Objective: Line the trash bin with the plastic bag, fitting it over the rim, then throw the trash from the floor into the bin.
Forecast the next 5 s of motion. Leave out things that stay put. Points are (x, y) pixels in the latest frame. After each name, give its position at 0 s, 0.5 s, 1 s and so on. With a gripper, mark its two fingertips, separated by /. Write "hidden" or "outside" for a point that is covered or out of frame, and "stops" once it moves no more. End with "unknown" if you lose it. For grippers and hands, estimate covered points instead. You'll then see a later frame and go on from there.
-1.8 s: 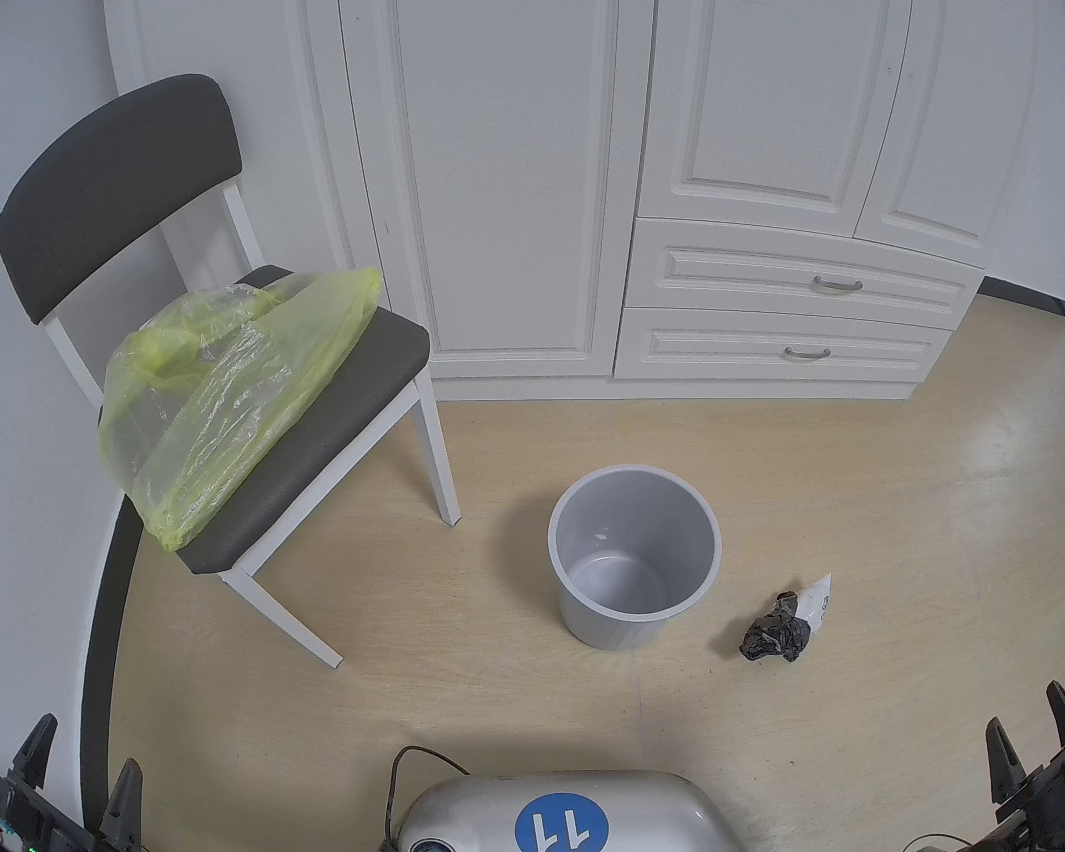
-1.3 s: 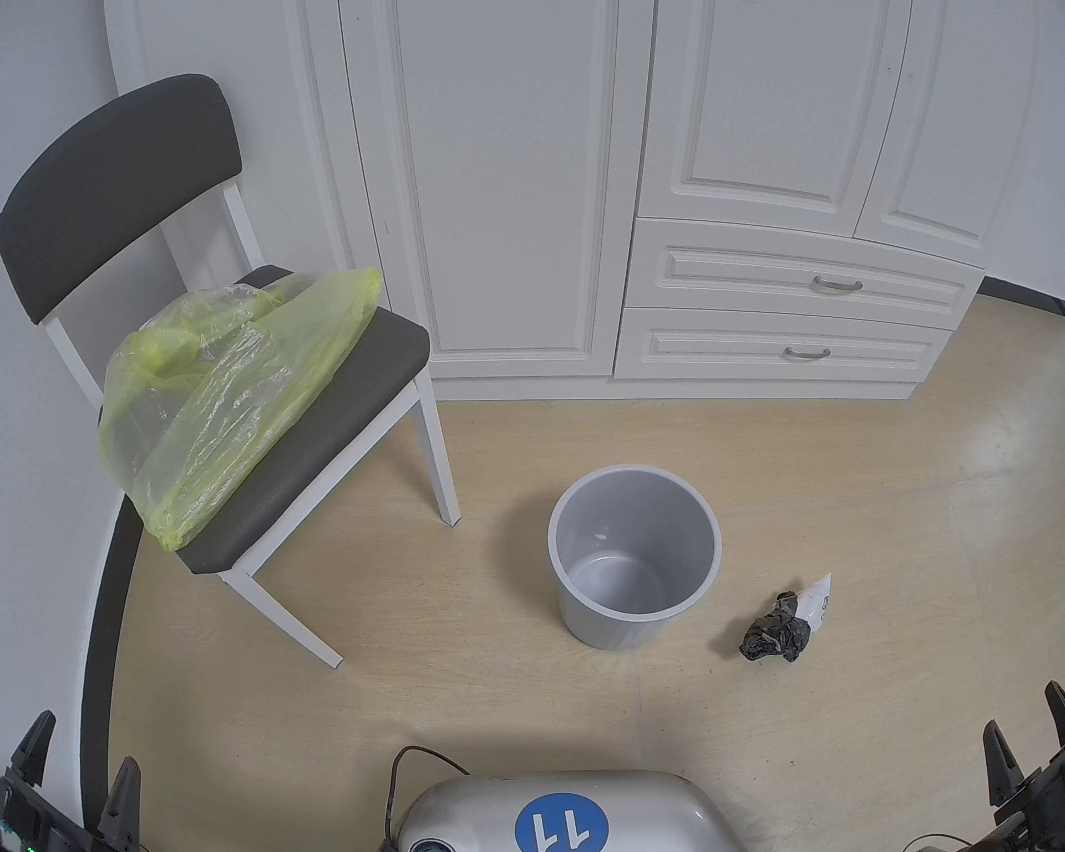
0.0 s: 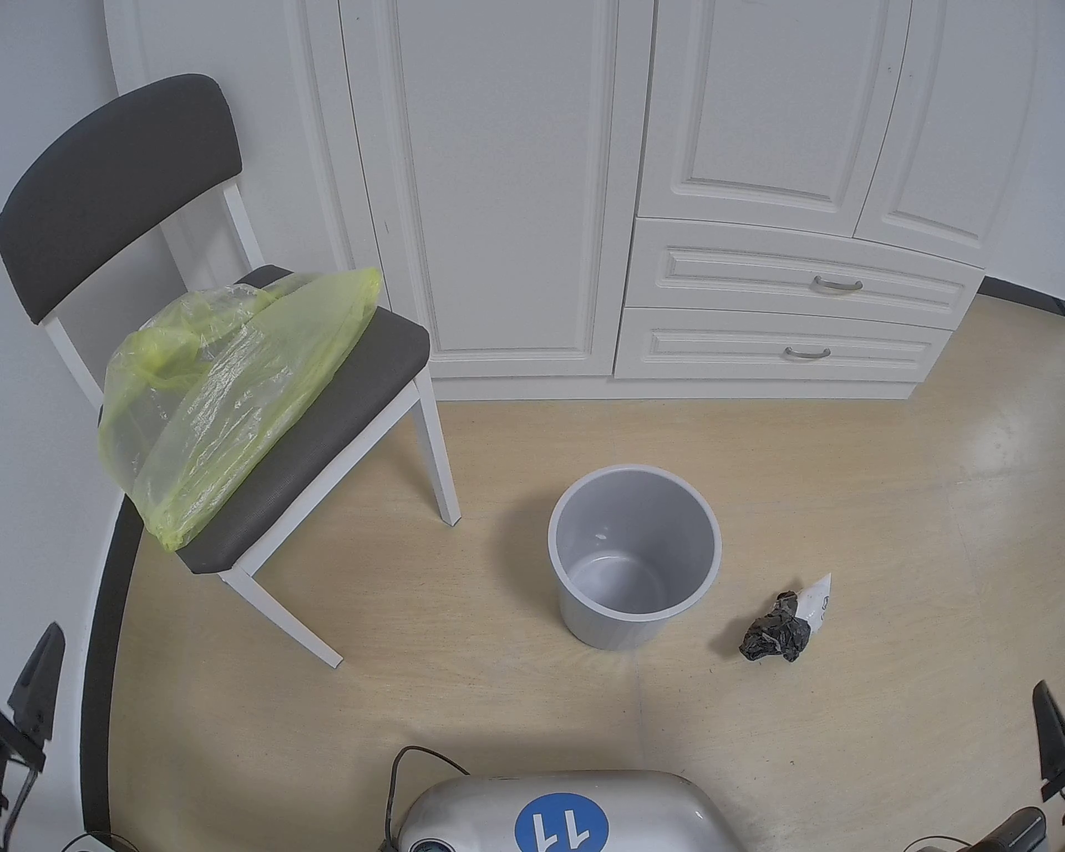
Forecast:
yellow plastic bag: (226, 384) (226, 384) (226, 384) (225, 380) (225, 368) (225, 361) (228, 363) (228, 351) (223, 363) (225, 355) (262, 342)
robot's left gripper: outside/(57, 632) (45, 553)/(124, 570) (99, 543)/(174, 547) (116, 531)/(186, 524) (97, 492)/(163, 475) (88, 471)/(151, 450) (99, 483)/(160, 462) (85, 460)/(144, 432) (109, 447)/(113, 445) (110, 382)/(113, 381) (183, 238)/(189, 236)
robot's right gripper: (1038, 687)/outside outside (1033, 413)/outside (1019, 414)/(1059, 421) (1004, 435)/(1043, 432) (988, 464)/(1026, 449) (984, 473)/(1022, 455) (983, 479)/(1020, 457) (987, 479)/(1023, 457) (1001, 473)/(1035, 449) (975, 429)/(1017, 417)

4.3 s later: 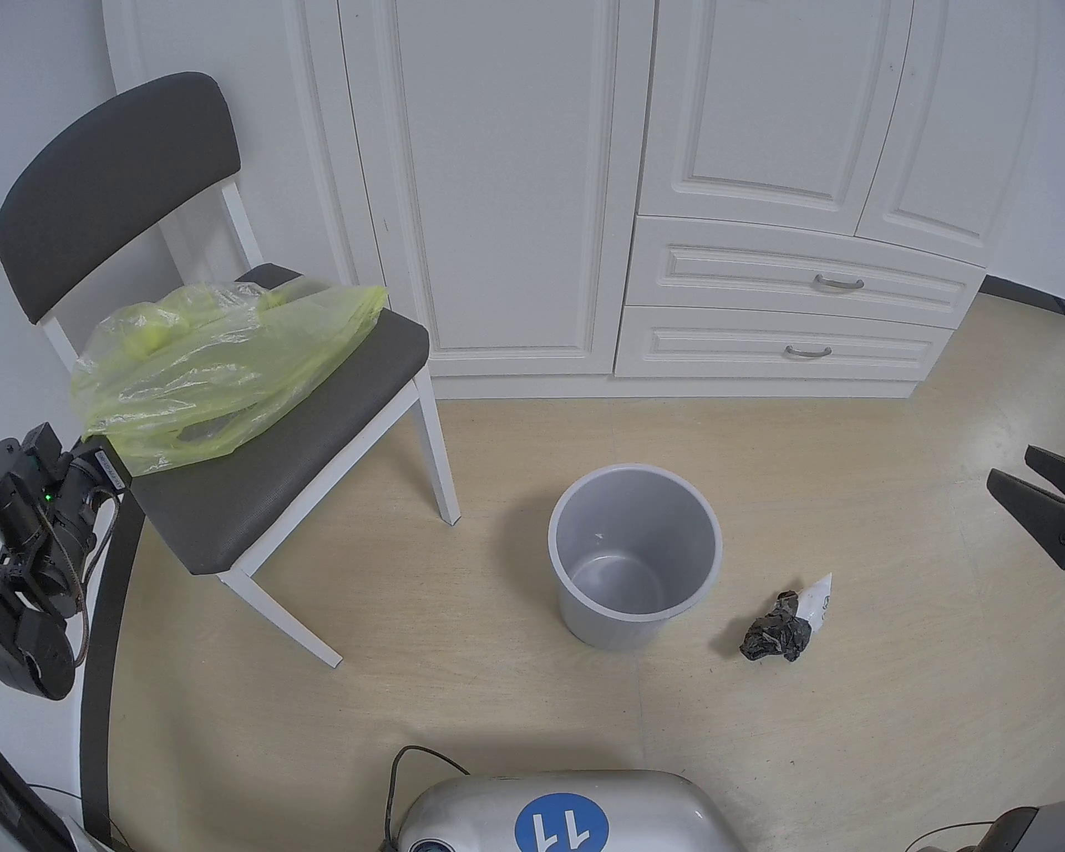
yellow plastic bag: (218, 369) (235, 334) (303, 353) (392, 417) (468, 493) (418, 476) (363, 436) (363, 431) (374, 455) (367, 466) (359, 477)
robot's left gripper: (98, 426)/(101, 424) (150, 287)/(155, 286) (221, 212)/(228, 209) (259, 220)/(266, 217) (312, 299)/(318, 301) (242, 217)/(245, 216) (174, 156)/(175, 151) (173, 164)/(171, 159) (123, 169)/(116, 164) (92, 187)/(84, 184) (100, 200)/(91, 197)
robot's right gripper: (994, 477)/(1029, 453) (999, 448)/(1034, 429) (896, 476)/(957, 451) (823, 537)/(895, 505) (811, 520)/(881, 505) (766, 656)/(837, 605) (723, 670)/(797, 625) (696, 644)/(770, 610) (686, 623)/(759, 600) (694, 638)/(771, 613) (706, 646)/(781, 620)

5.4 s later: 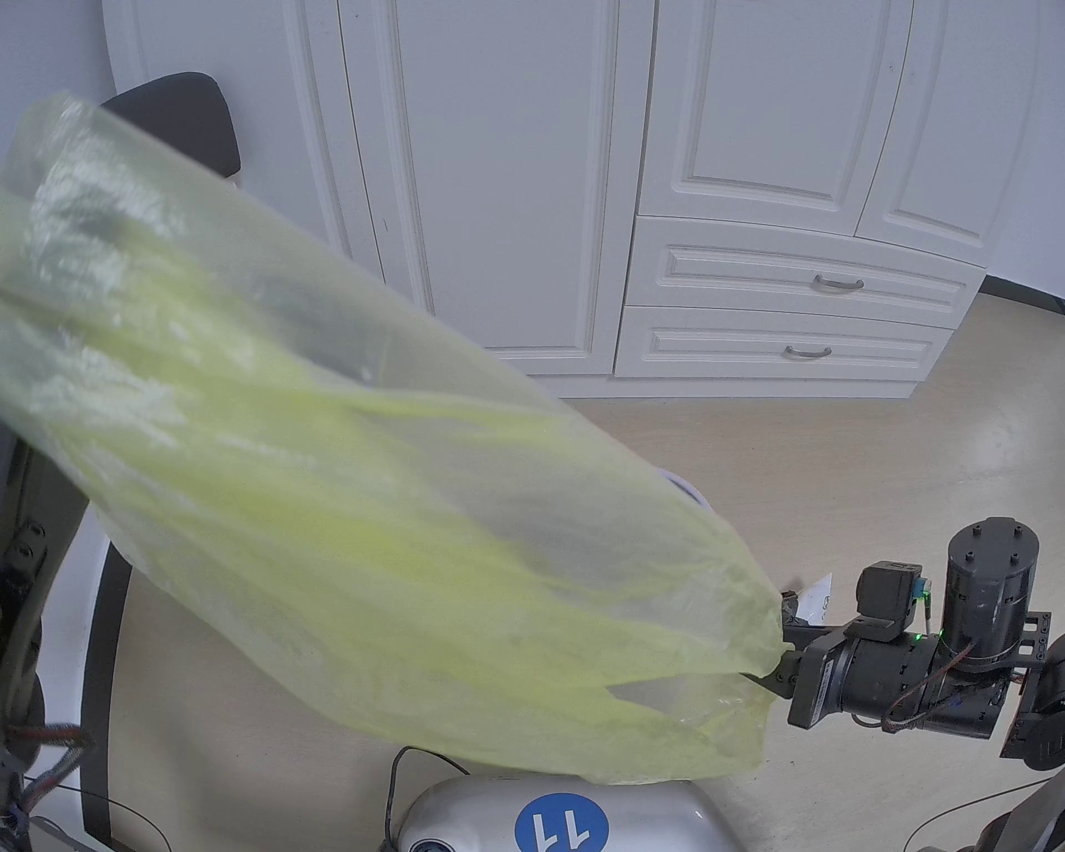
yellow plastic bag: (353, 486) (500, 580) (602, 606) (636, 531) (630, 552) (611, 609) (612, 624) (665, 668) (679, 683) (719, 643) (745, 552)
robot's left gripper: (105, 207)/(97, 205) (228, 300)/(226, 301) (382, 524)/(390, 527) (335, 490)/(342, 492) (340, 505)/(346, 507) (345, 512)/(352, 514) (372, 537)/(379, 539) (432, 618)/(438, 623) (475, 633)/(482, 639) (637, 531)/(646, 537) (735, 463)/(743, 466)
robot's right gripper: (721, 649)/(762, 632) (747, 630)/(751, 629) (872, 518)/(874, 518) (960, 474)/(964, 473) (945, 574)/(949, 570) (943, 623)/(947, 619) (947, 617)/(950, 613) (944, 614)/(947, 610) (913, 624)/(916, 619) (897, 581)/(899, 575) (790, 525)/(793, 521)

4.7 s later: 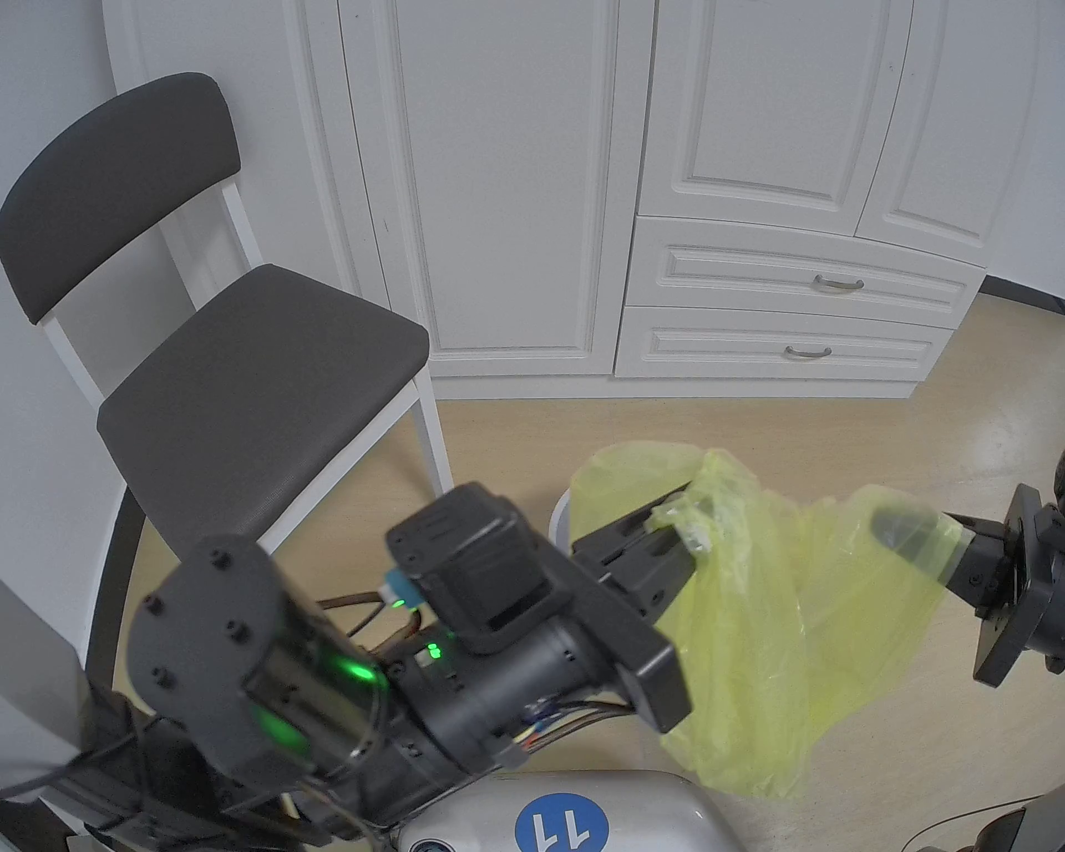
yellow plastic bag: (756, 599) (737, 521) (666, 508) (649, 520) (645, 538) (636, 546) (643, 545) (661, 549) (656, 555) (638, 543) (634, 542)
robot's left gripper: (721, 488)/(730, 493) (706, 457)/(713, 460) (661, 433)/(668, 435) (647, 451)/(652, 451) (638, 480)/(643, 480) (624, 467)/(628, 467) (594, 446)/(598, 445) (651, 474)/(654, 473) (638, 490)/(642, 489) (573, 451)/(576, 449) (553, 466)/(556, 464)
robot's right gripper: (879, 523)/(881, 518) (755, 501)/(758, 498) (705, 453)/(709, 452) (694, 496)/(698, 495) (679, 522)/(682, 522) (683, 508)/(686, 508) (730, 481)/(733, 483) (729, 475)/(732, 477) (714, 476)/(717, 478) (710, 457)/(712, 459) (722, 482)/(724, 484)

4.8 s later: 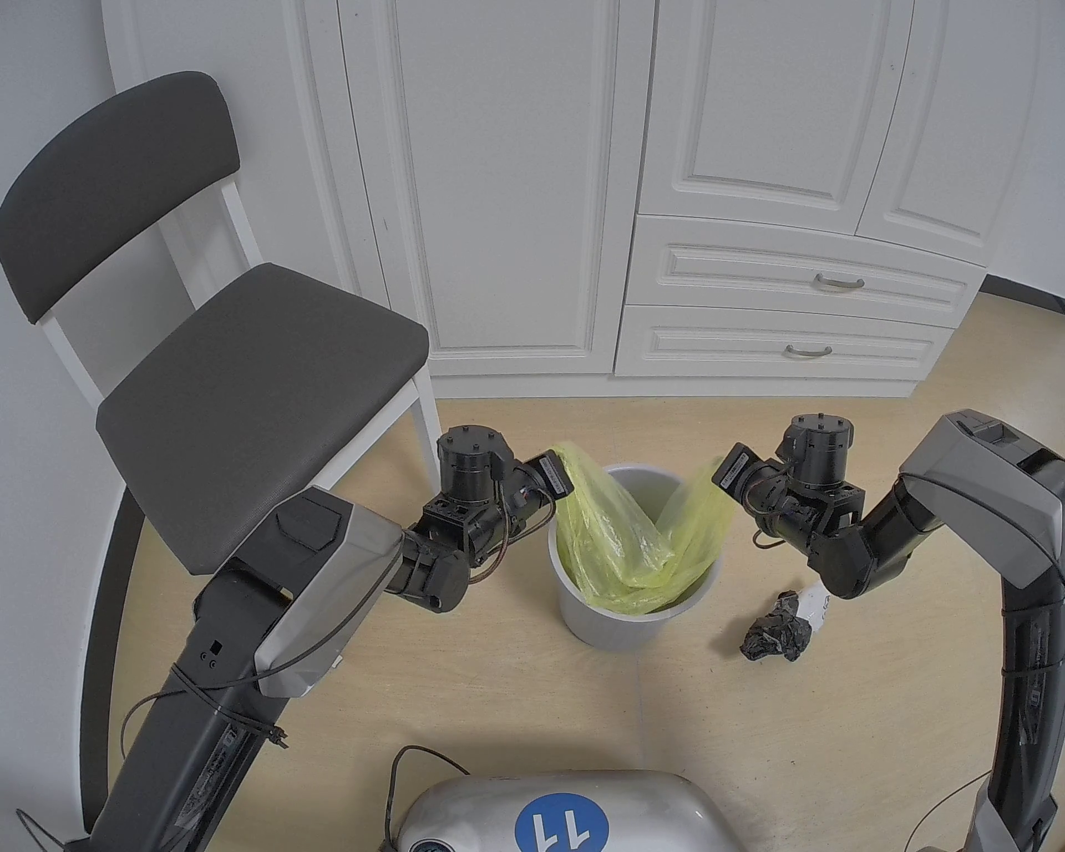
yellow plastic bag: (636, 538) (632, 547) (623, 547) (620, 543) (620, 550) (623, 555) (627, 565) (629, 582) stops
robot's left gripper: (563, 459)/(566, 457) (537, 460)/(540, 459) (518, 479)/(521, 478) (508, 474)/(512, 472) (488, 492)/(492, 492) (474, 500)/(478, 501) (473, 513)/(477, 514) (471, 556)/(474, 558) (489, 533)/(492, 534) (496, 532)/(500, 532) (499, 504)/(503, 504)
robot's right gripper: (718, 463)/(721, 465) (736, 516)/(739, 517) (705, 504)/(708, 505) (710, 502)/(713, 503) (745, 515)/(748, 515) (768, 554)/(771, 554) (786, 583)/(789, 582) (789, 620)/(792, 619) (775, 625)/(778, 624) (750, 636)/(753, 635) (726, 658)/(785, 626)

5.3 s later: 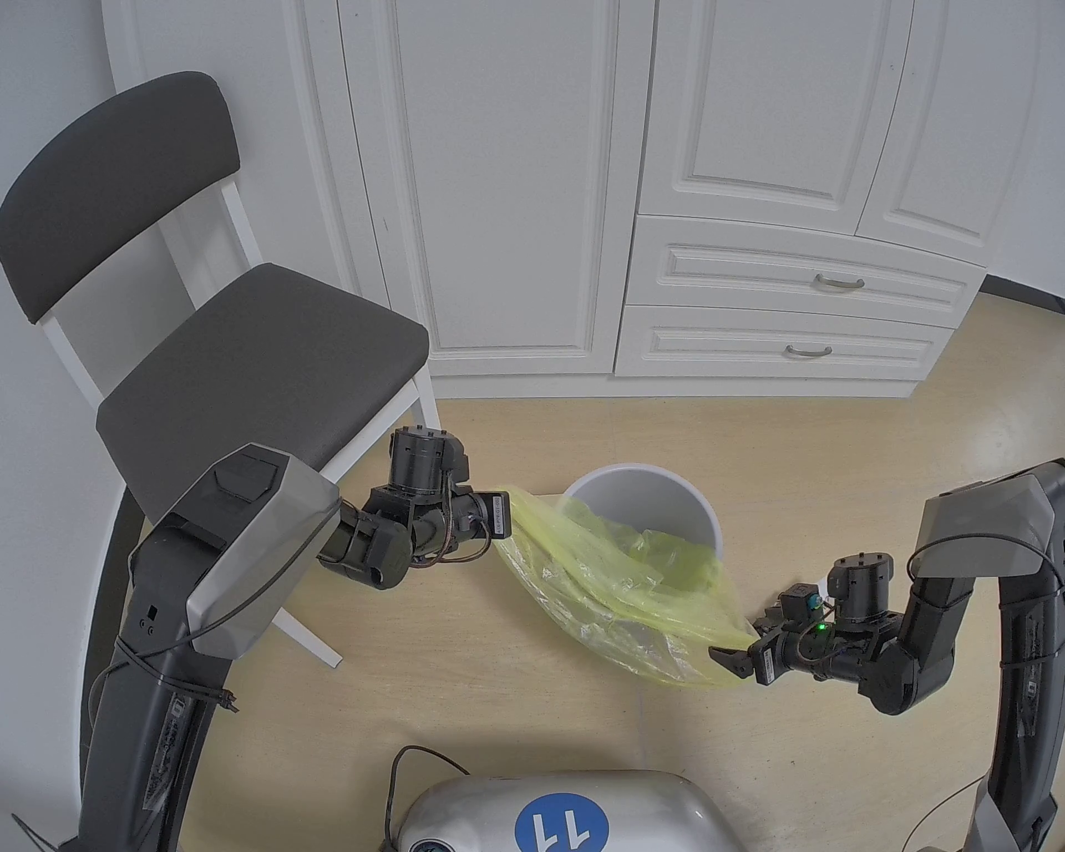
yellow plastic bag: (626, 589) (622, 587) (621, 586) (621, 582) (624, 581) (635, 571) (639, 550) (639, 536) (639, 545) (637, 541) (632, 528)
robot's left gripper: (501, 504)/(504, 504) (500, 500)/(504, 500) (499, 502)/(502, 502) (498, 493)/(502, 493) (469, 493)/(532, 495) (467, 498)/(531, 502) (473, 494)/(536, 500) (481, 487)/(544, 494) (485, 485)/(548, 493) (480, 463)/(543, 467) (474, 445)/(535, 442)
robot's right gripper: (714, 651)/(767, 614) (681, 659)/(738, 617) (623, 605)/(696, 582) (631, 603)/(702, 583) (641, 594)/(711, 577) (698, 560)/(701, 559) (706, 493)/(709, 495) (674, 408)/(709, 450) (685, 472)/(754, 485) (729, 565)/(796, 548) (746, 485)/(809, 492)

